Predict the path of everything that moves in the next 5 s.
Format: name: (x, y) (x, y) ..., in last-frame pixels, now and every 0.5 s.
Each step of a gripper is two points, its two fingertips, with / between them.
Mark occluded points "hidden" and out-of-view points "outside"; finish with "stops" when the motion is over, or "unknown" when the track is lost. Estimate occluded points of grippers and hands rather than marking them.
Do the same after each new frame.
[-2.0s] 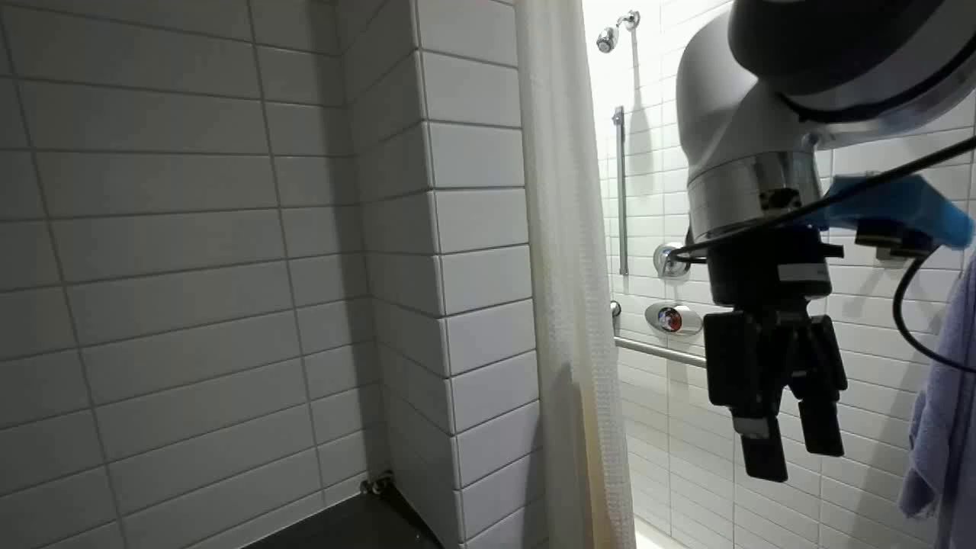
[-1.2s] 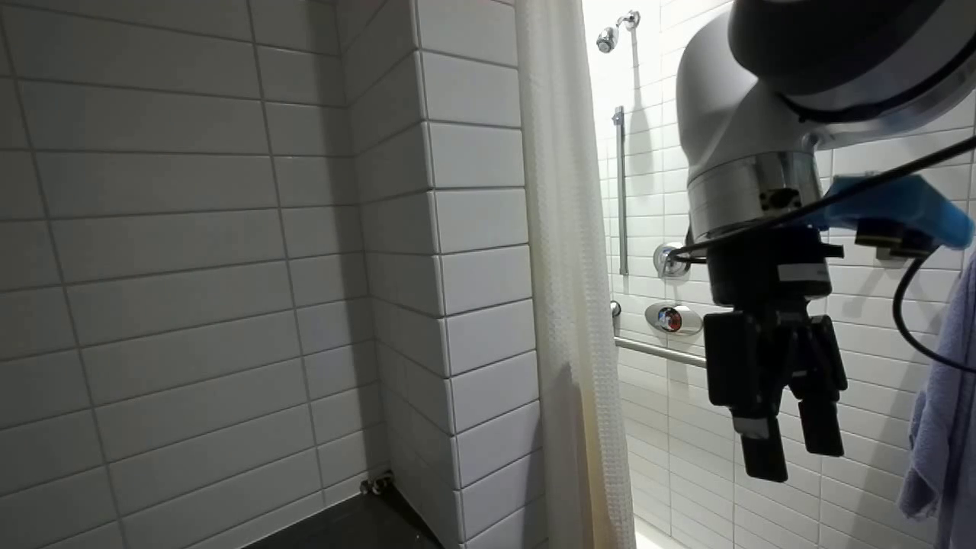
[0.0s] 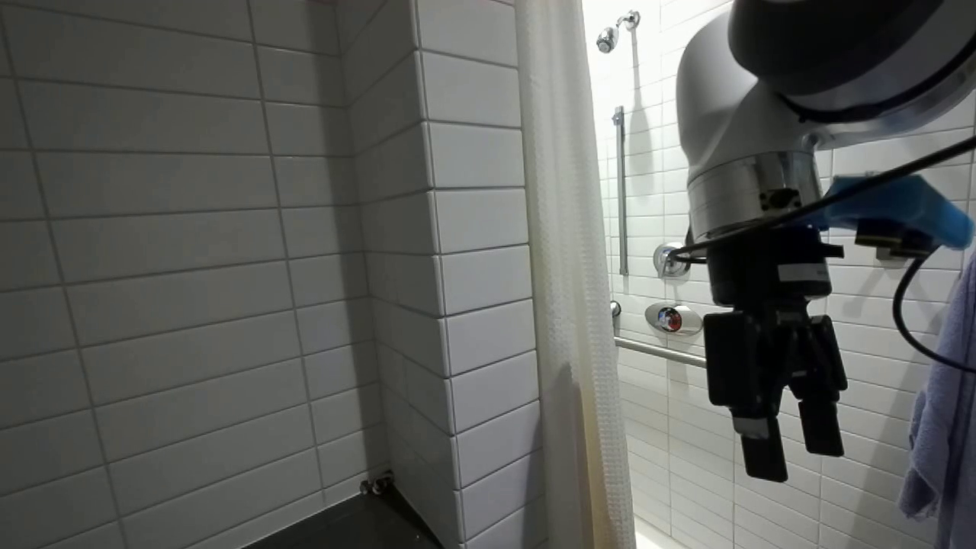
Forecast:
gripper: (823, 457)/(771, 480) (812, 429)/(762, 451) (803, 353)/(766, 384) (770, 297)/(738, 340) (753, 260)/(717, 309) (718, 292)/(684, 330) (735, 284)/(712, 316) (745, 230)/(725, 262) (738, 195)/(717, 232) (716, 225)/(703, 254) (701, 232)/(696, 255)

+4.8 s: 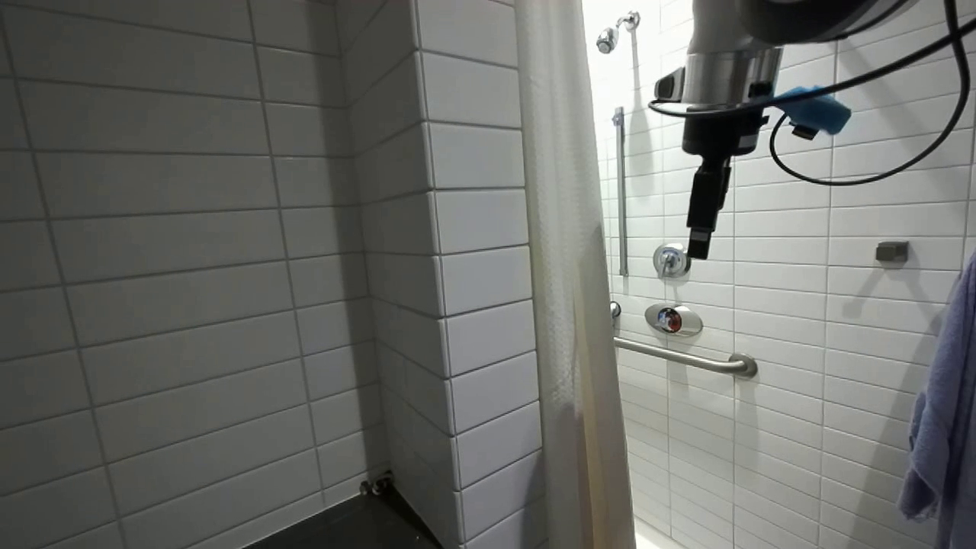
gripper: (705, 233)/(697, 258) (694, 230)/(692, 251) (670, 200)/(665, 229) (664, 196)/(658, 226) (660, 215)/(654, 241) (651, 217)/(648, 241) (645, 215)/(646, 236) (644, 208)/(648, 227) (619, 196)/(622, 219) (574, 179)/(578, 211) (574, 206)/(576, 229)

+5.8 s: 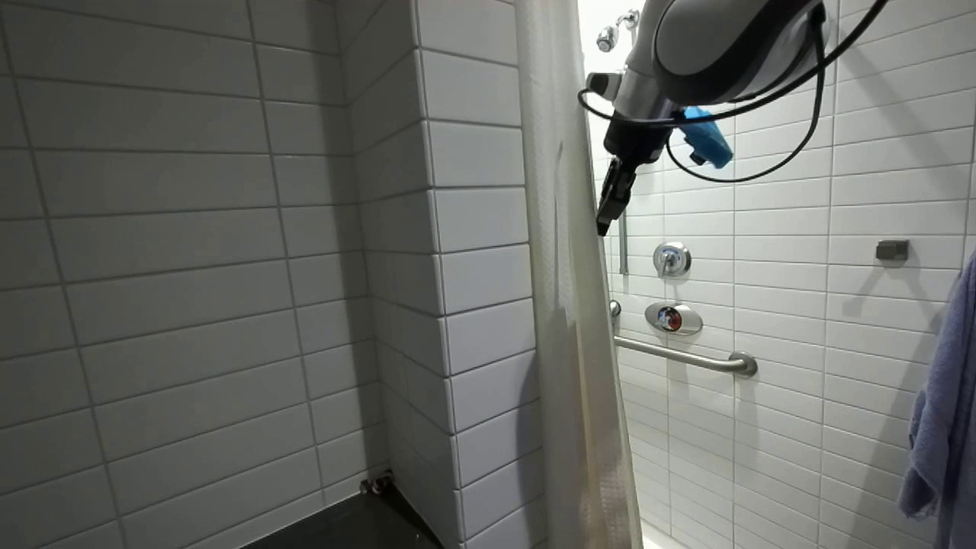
gripper: (599, 232)/(598, 236) (616, 243)/(616, 243) (639, 245)/(638, 250) (641, 239)/(638, 252) (637, 217)/(632, 240) (629, 214)/(625, 237) (623, 215)/(622, 237) (616, 217)/(616, 235) (599, 227)/(599, 233) (593, 230)/(594, 239) (599, 230)/(600, 249)

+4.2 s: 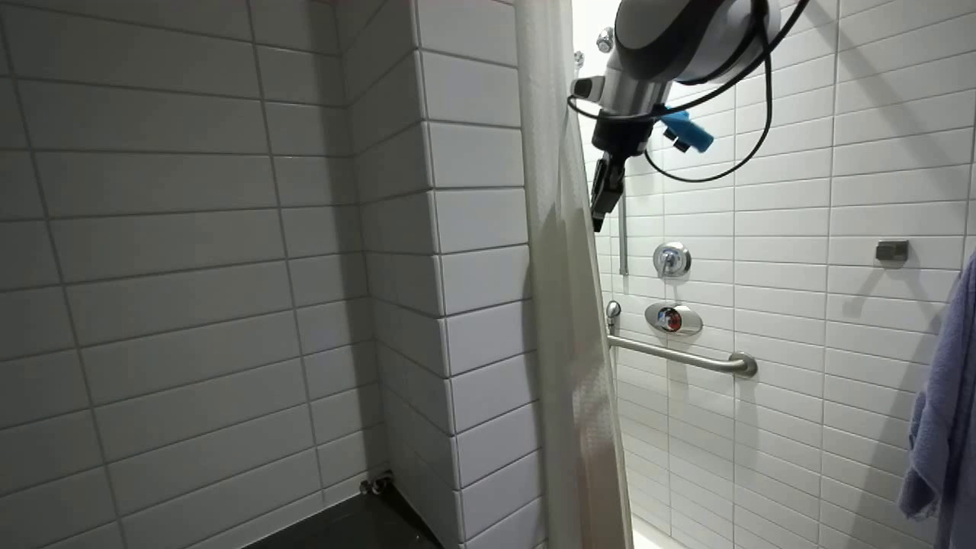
gripper: (593, 229)/(593, 232) (595, 229)/(596, 241) (599, 232)/(600, 256) (604, 237)/(604, 262) (604, 237)/(604, 262) (604, 241)/(603, 263) (604, 253)/(604, 260) (604, 256)/(604, 256) (608, 264)/(606, 271) (624, 267)/(613, 289) (652, 235)/(634, 264)

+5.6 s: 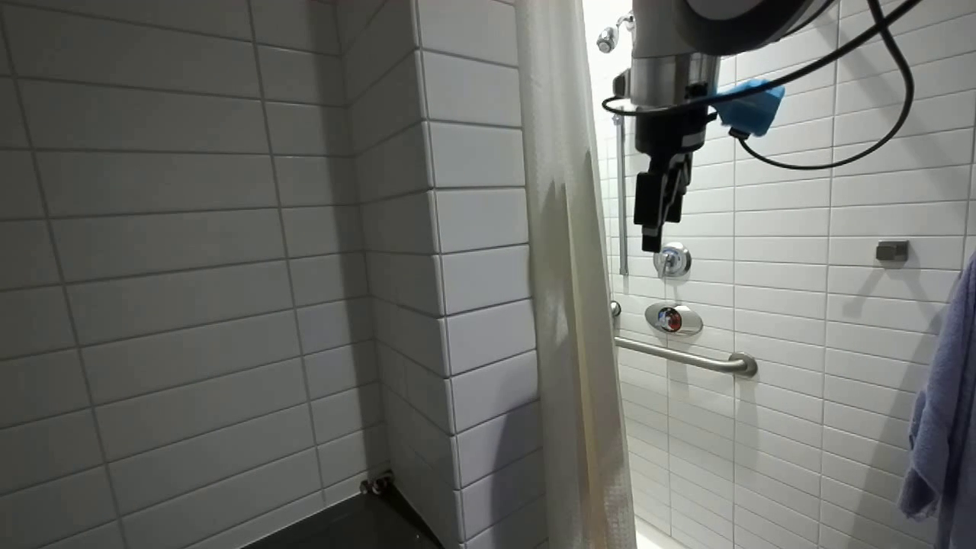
gripper: (671, 224)/(652, 252) (674, 232)/(659, 257) (666, 232)/(654, 256) (659, 214)/(647, 236) (650, 208)/(640, 227) (640, 208)/(632, 226) (632, 205)/(624, 221) (614, 195)/(608, 215) (573, 187)/(570, 216) (564, 212)/(563, 226) (565, 221)/(565, 221)

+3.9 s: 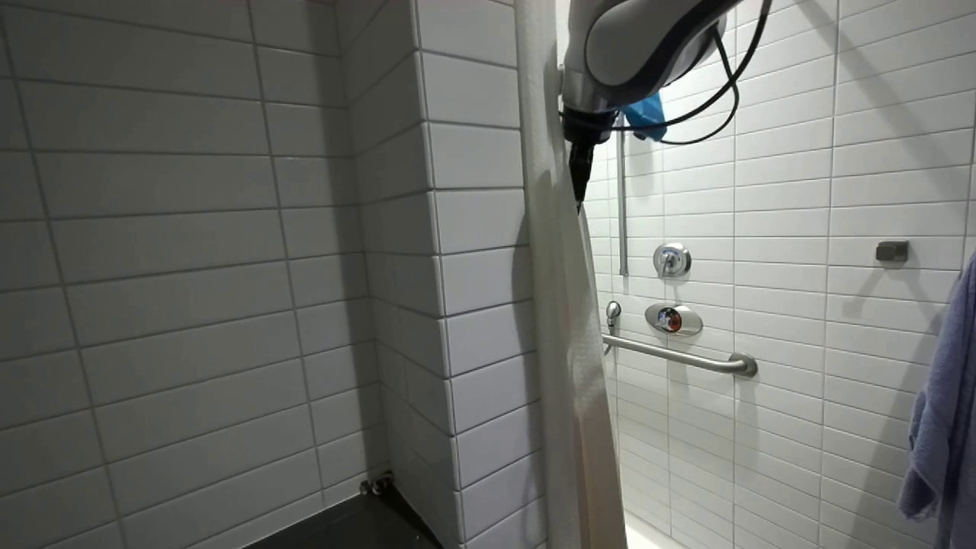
white shower curtain: (561, 294) (562, 294) (562, 294) (567, 290) (579, 283) (589, 280) (599, 278) (609, 276) (616, 274) stops
gripper: (577, 186)/(573, 214) (564, 209)/(562, 226) (564, 221)/(564, 221) (577, 223)/(576, 224) (606, 223)/(606, 224) (627, 221)/(627, 221) (642, 219)/(642, 219) (671, 216)/(671, 216) (687, 213)/(687, 213) stops

